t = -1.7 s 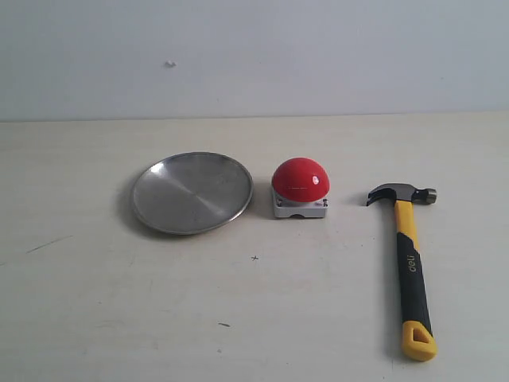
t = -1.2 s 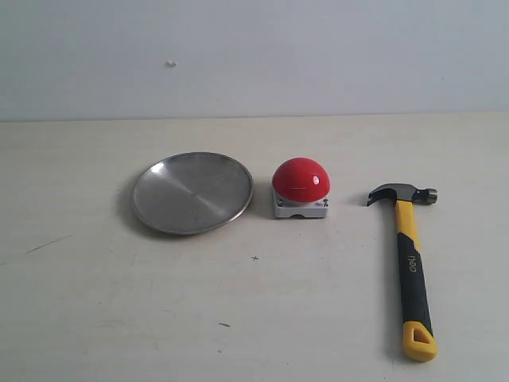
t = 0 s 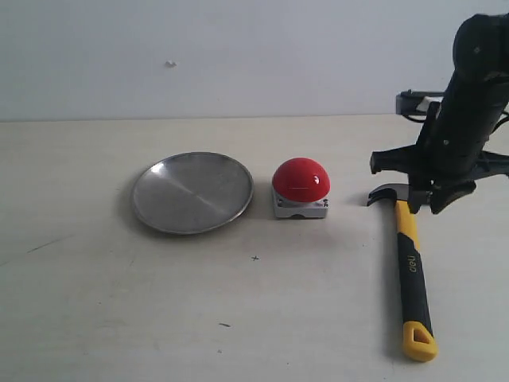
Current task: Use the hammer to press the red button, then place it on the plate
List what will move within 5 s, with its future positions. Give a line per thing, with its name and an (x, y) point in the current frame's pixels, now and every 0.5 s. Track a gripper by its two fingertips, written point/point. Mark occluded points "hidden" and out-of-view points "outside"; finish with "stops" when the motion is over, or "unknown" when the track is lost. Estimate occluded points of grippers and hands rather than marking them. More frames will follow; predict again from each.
yellow and black hammer: (410, 267) (410, 267) (410, 267) (416, 271) (418, 243) (431, 186) (444, 127) (412, 101) (390, 92) (390, 94) (387, 96)
robot's left gripper: outside outside outside outside outside outside outside outside (248, 145)/(261, 142) (375, 125)/(424, 132) (385, 108)/(441, 108)
robot's right gripper: (410, 208)/(432, 210) (389, 217)/(430, 223) (387, 223)/(421, 229) (394, 227)/(415, 230) (391, 195)/(413, 198) (404, 130)/(427, 131) (428, 61)/(454, 62) (371, 13)/(398, 15) (358, 5)/(385, 7) (358, 7)/(385, 9) (358, 10)/(385, 12)

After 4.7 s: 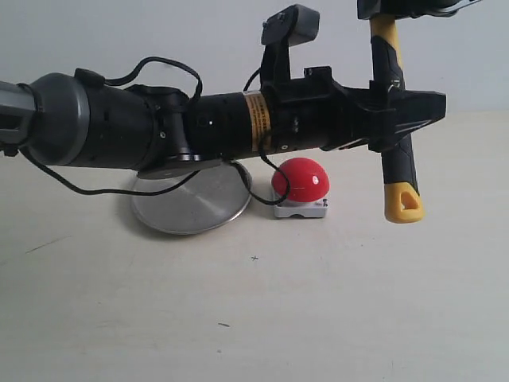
yellow and black hammer: (391, 95) (384, 97) (378, 97) (368, 98) (322, 128) (277, 158) (263, 163) (253, 188) (242, 189) (269, 128) (253, 179)
red dome button on grey base: (301, 188) (301, 188) (301, 188) (301, 188) (301, 188) (301, 188) (301, 188) (301, 188) (301, 188) (301, 188) (301, 213)
robot's left gripper: (391, 101)/(447, 105) (388, 123)/(434, 121) (402, 128)/(420, 127) (378, 136)/(396, 136) (309, 124)/(328, 128) (270, 181)/(288, 187) (258, 189)/(276, 195) (249, 211)/(267, 219) (237, 212)/(256, 219) (260, 159)/(279, 164) (247, 202)/(264, 208)
robot's right gripper: (359, 9)/(386, 10) (356, 11)/(383, 14) (357, 16)/(385, 18) outside outside outside outside outside outside outside outside

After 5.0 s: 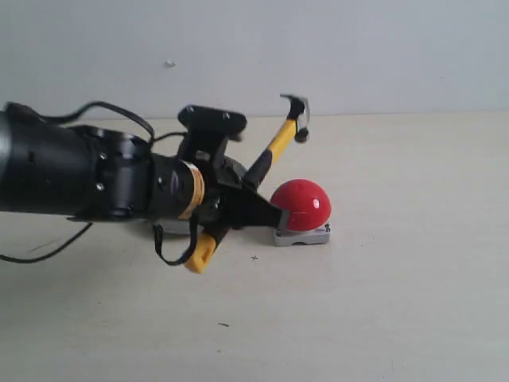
yellow and black hammer: (253, 179) (194, 103) (177, 159) (171, 168) (169, 181) (173, 182) (178, 183) (181, 185) (182, 193) (175, 206) (147, 205)
robot's left gripper: (247, 202)/(264, 208) (198, 132)/(214, 129) (196, 186)/(202, 174) (193, 185)/(195, 170) (190, 197)/(192, 182) (192, 197)/(194, 182) (199, 200)/(201, 185) (201, 203)/(204, 188) (202, 211)/(207, 185) (193, 228)/(200, 202) (131, 218)/(135, 190)

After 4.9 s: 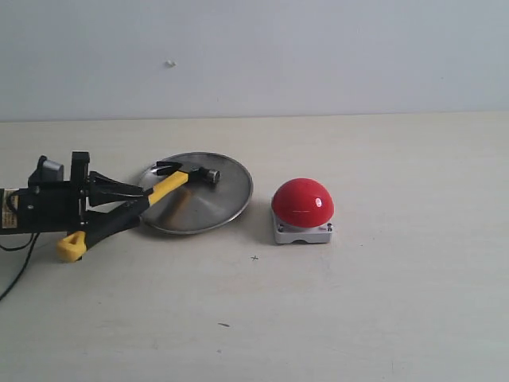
yellow and black hammer: (143, 206) (162, 194) (171, 183) (166, 188) (160, 200) (158, 214) stops
robot's left gripper: (140, 220)/(145, 192) (195, 195)/(202, 172) (178, 197)/(185, 181) (174, 200)/(185, 173) (161, 195)/(172, 171) (167, 187)/(177, 163) (107, 130)/(107, 129) (3, 158)/(3, 158) outside outside outside

